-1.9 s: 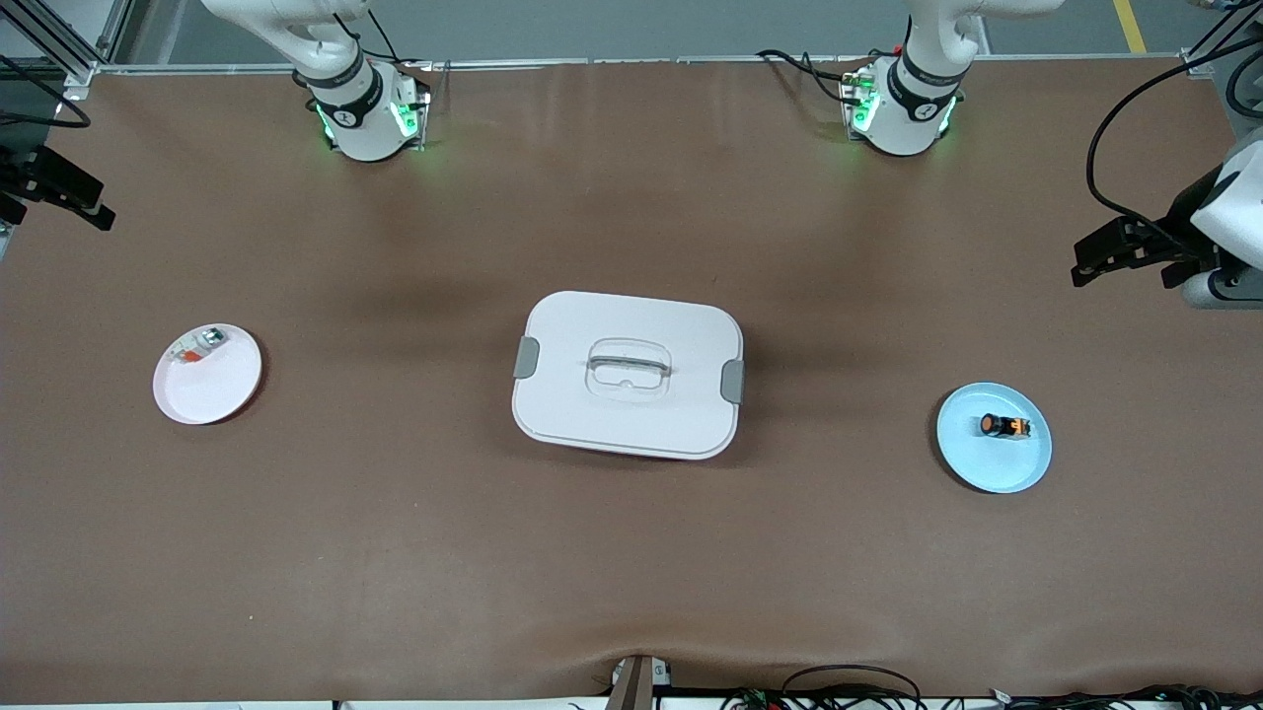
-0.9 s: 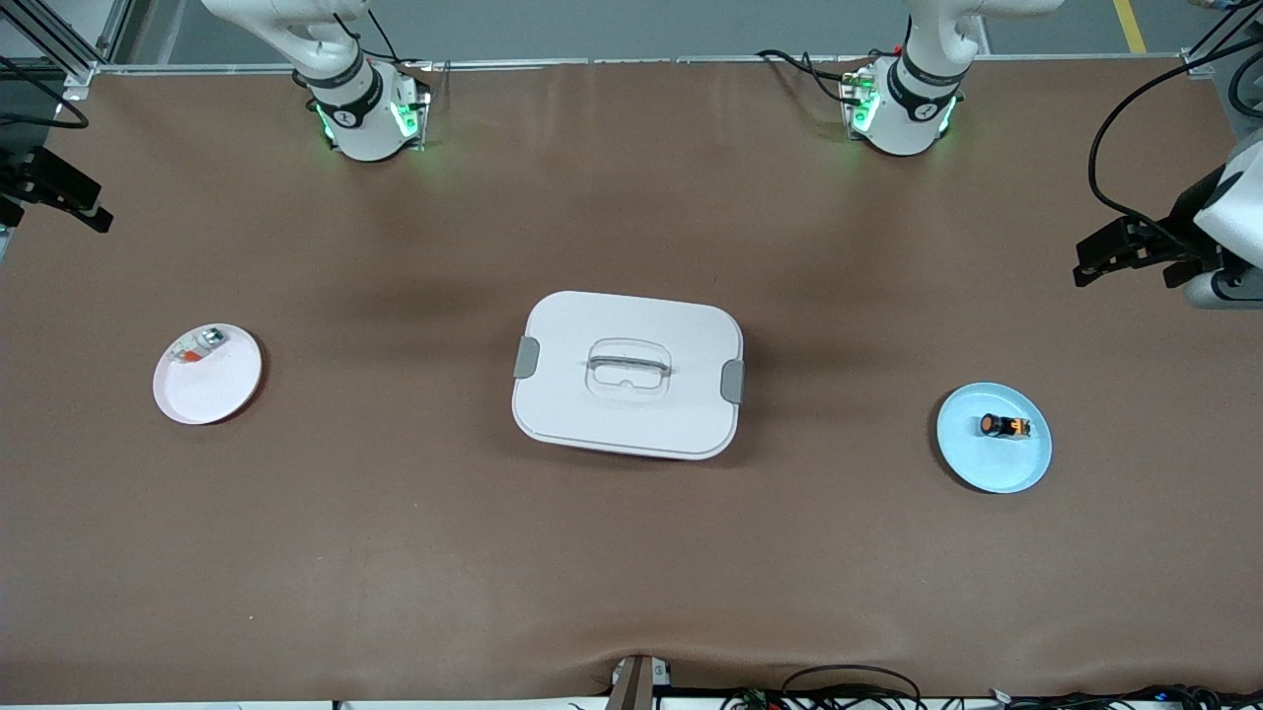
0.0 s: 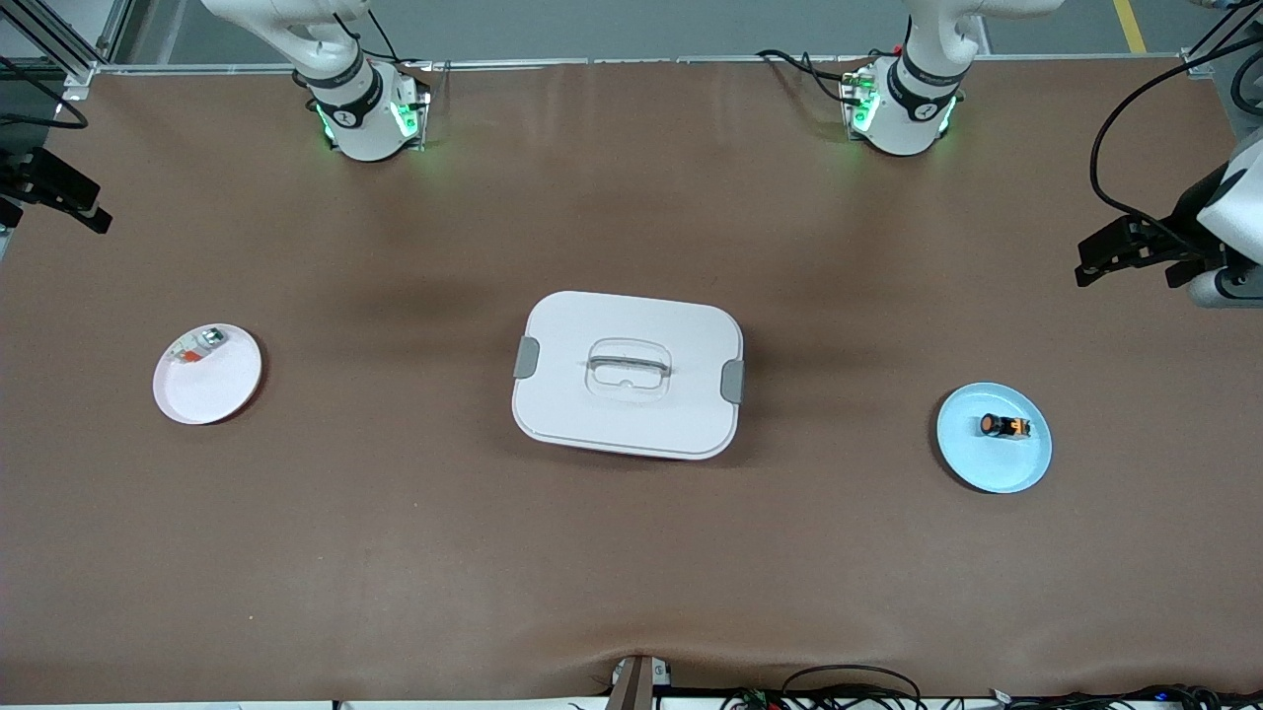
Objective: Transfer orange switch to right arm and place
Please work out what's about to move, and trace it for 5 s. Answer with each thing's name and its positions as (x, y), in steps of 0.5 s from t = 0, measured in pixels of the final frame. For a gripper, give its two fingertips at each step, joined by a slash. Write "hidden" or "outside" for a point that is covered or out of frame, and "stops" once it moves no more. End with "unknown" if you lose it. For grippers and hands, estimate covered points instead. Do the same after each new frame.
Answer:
robot's left gripper: (1081, 280)/(1165, 281) (1084, 282)/(1167, 281) (1097, 307)/(1175, 307) (1075, 338)/(1146, 340) (1065, 356)/(1133, 360) (1052, 383)/(1115, 390) (1034, 404)/(1091, 410) (1015, 420)/(1069, 425) (1001, 424)/(1054, 429) (993, 427)/(1045, 433) (985, 430)/(1037, 436)

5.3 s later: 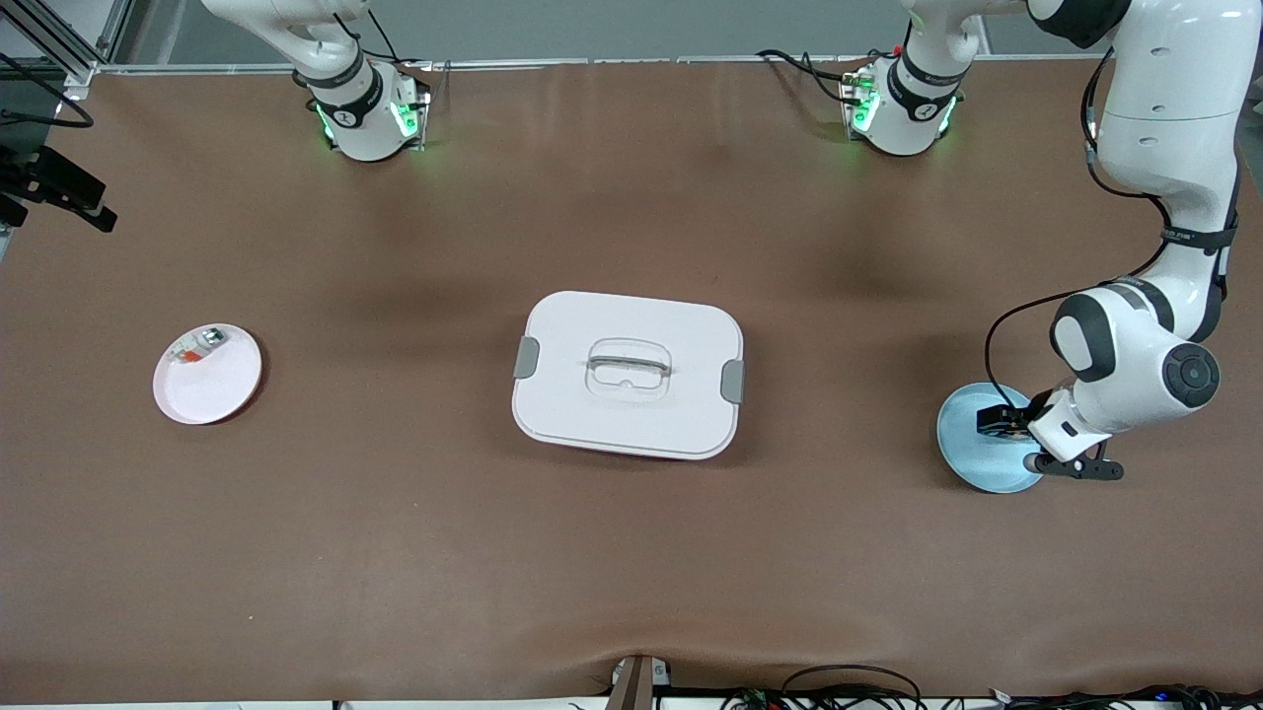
orange and black switch: (1004, 426) (1004, 426) (1004, 426) (1004, 426) (1006, 424) (1017, 405) (1023, 378) (975, 361) (899, 343) (817, 300) (736, 260)
robot's left gripper: (982, 428)/(1033, 433) (978, 424)/(1029, 429) (978, 423)/(1028, 429) (982, 425)/(1020, 429) (983, 427)/(1020, 431) (997, 413)/(1037, 418) (1014, 377)/(1056, 377) (964, 367)/(1008, 359) (881, 349)/(923, 333) (797, 314)/(835, 286) (718, 275)/(751, 240)
robot's right gripper: (26, 219)/(110, 225) (26, 220)/(109, 225) (25, 220)/(109, 225) (25, 220)/(109, 225) (23, 221)/(107, 226) (8, 223)/(93, 230) (2, 226)/(87, 232) outside/(84, 234) outside/(80, 229) (1, 219)/(87, 225) (25, 221)/(109, 226)

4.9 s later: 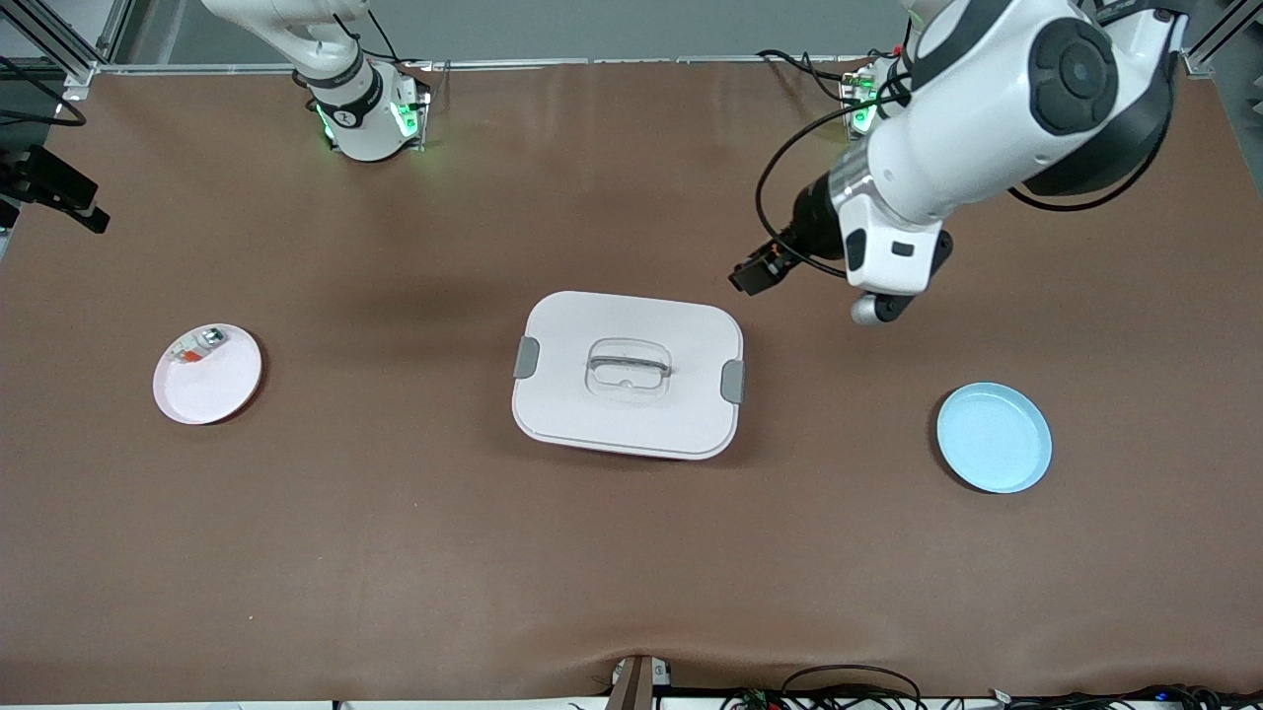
orange and black switch: (754, 268) (679, 235) (608, 215) (574, 235) (568, 239) stops
robot's left gripper: (736, 282)/(771, 248) (661, 265)/(682, 221) (591, 251)/(605, 205) (558, 274)/(567, 225) stops
robot's right gripper: (17, 220)/(102, 226) (133, 234)/(193, 227) (282, 246)/(319, 225) (417, 244)/(451, 214) (479, 241)/(515, 212) (530, 240)/(571, 214) (554, 248)/(599, 226) (554, 254)/(602, 232) (551, 253)/(600, 228) (560, 253)/(598, 232) (573, 249)/(595, 235)

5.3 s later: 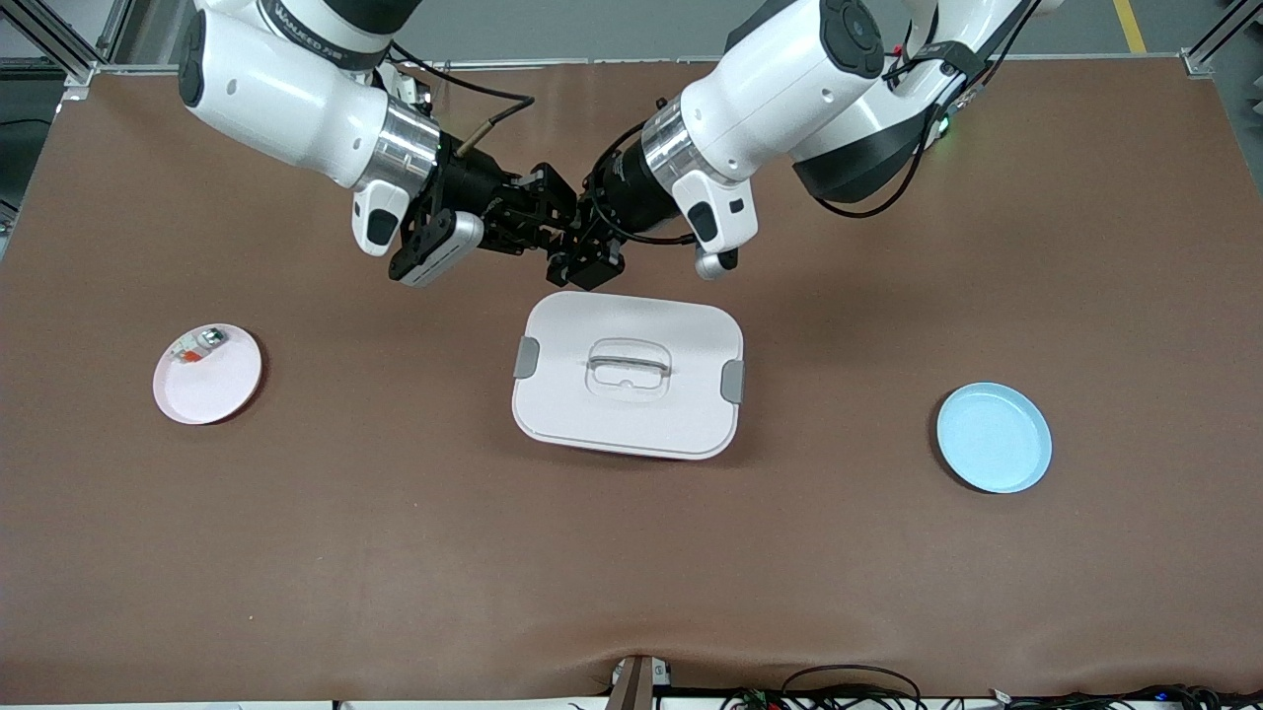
orange and black switch: (564, 243) (539, 276) (441, 305) (317, 319) (234, 328) (214, 336) (194, 343) (189, 355) (210, 368) (212, 374) (213, 380)
robot's left gripper: (553, 279)/(562, 229) (556, 285)/(567, 221) (585, 309)/(592, 245) (634, 341)/(637, 275) (688, 323)/(718, 269) (762, 291)/(824, 261) (816, 298)/(888, 281) (912, 323)/(986, 315) (1013, 337)/(1091, 340) (1065, 342)/(1146, 351) (1043, 346)/(1127, 354)
robot's right gripper: (573, 250)/(595, 236) (553, 266)/(575, 250) (440, 304)/(460, 281) (291, 335)/(307, 308) (201, 338)/(212, 311) (187, 352)/(198, 326) (170, 356)/(181, 333) (167, 368)/(177, 346) (192, 383)/(200, 362) (200, 391)/(207, 371) (193, 394)/(201, 374)

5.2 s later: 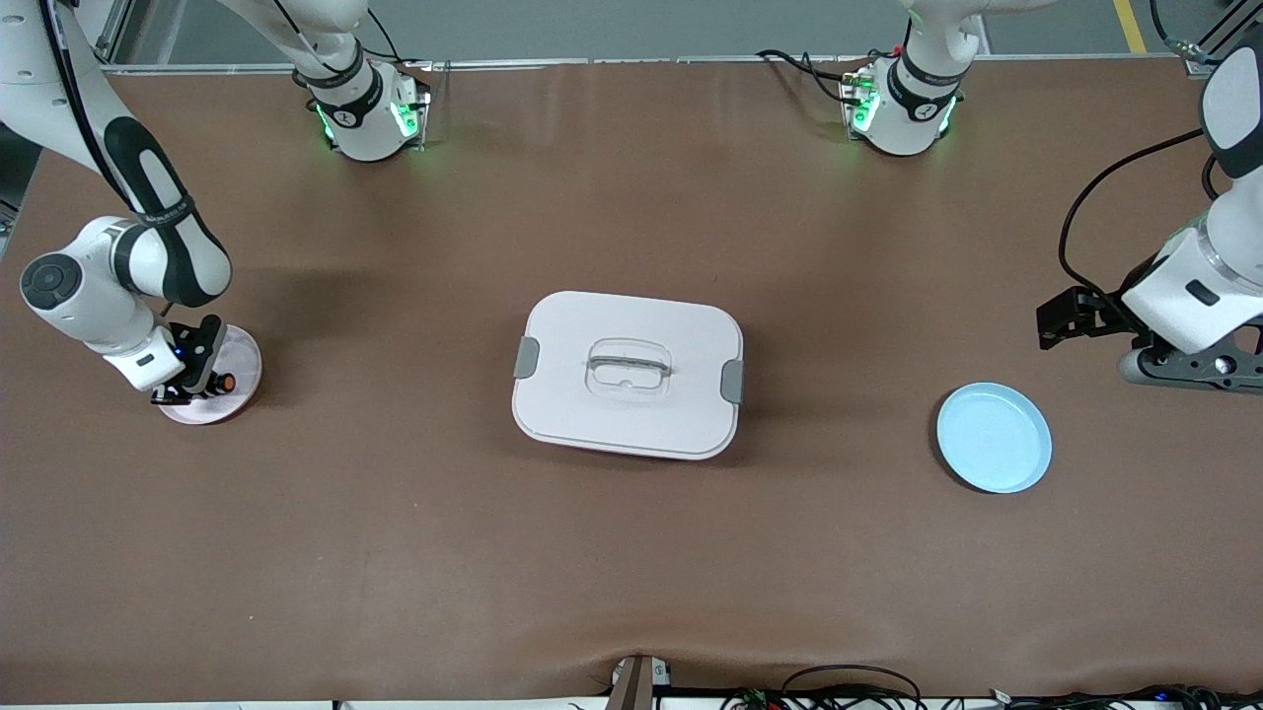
robot's left gripper: (1045, 343)/(1131, 350) (1047, 340)/(1132, 346) (1050, 341)/(1133, 340) (1061, 333)/(1145, 332) (1057, 319)/(1141, 319) (1066, 303)/(1151, 304) (1070, 304)/(1156, 303) stops
robot's right gripper: (196, 395)/(204, 375) (192, 403)/(203, 373) (172, 413)/(190, 365) (143, 403)/(172, 354) (157, 386)/(198, 341) (144, 352)/(197, 315) (135, 326)/(199, 304) (136, 298)/(204, 308) (121, 293)/(192, 308) (123, 271)/(194, 285) (84, 236)/(160, 247)

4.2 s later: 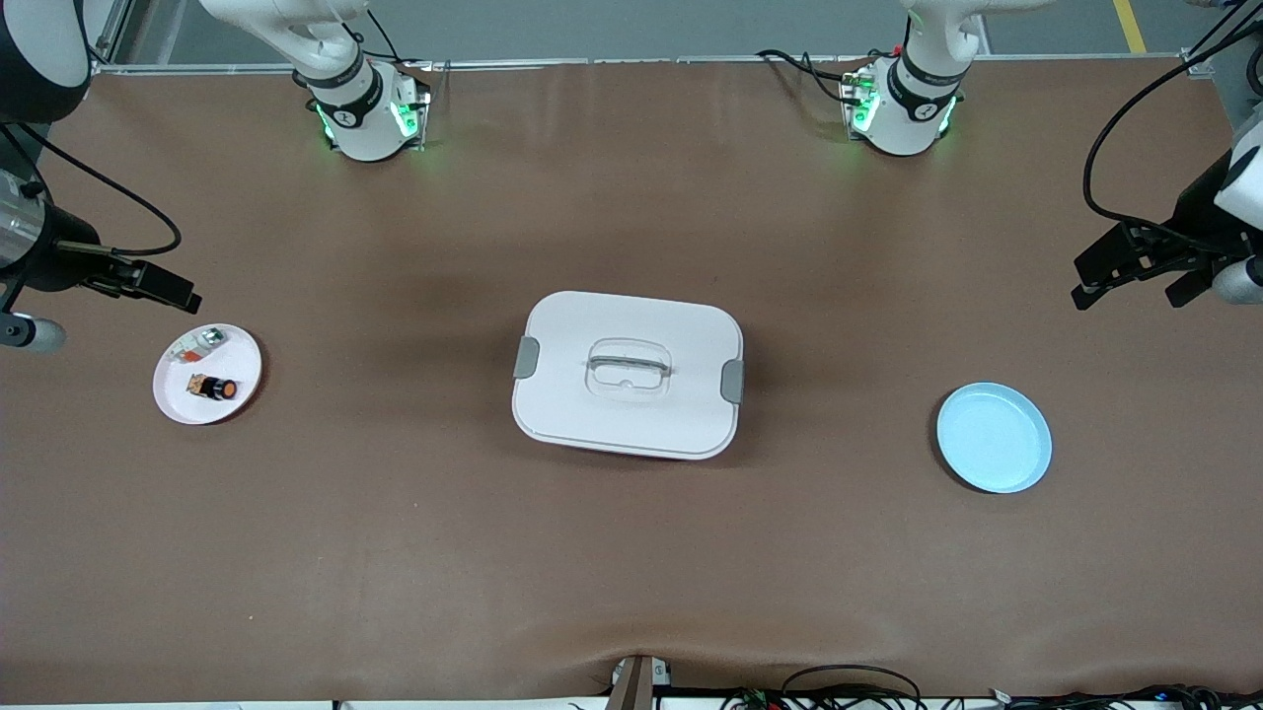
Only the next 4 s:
robot's right gripper: (123, 290)/(193, 305) (93, 244)/(168, 258) (77, 240)/(155, 247) (52, 248)/(131, 253) (53, 242)/(131, 246) (53, 238)/(132, 241) (71, 226)/(150, 229) stops

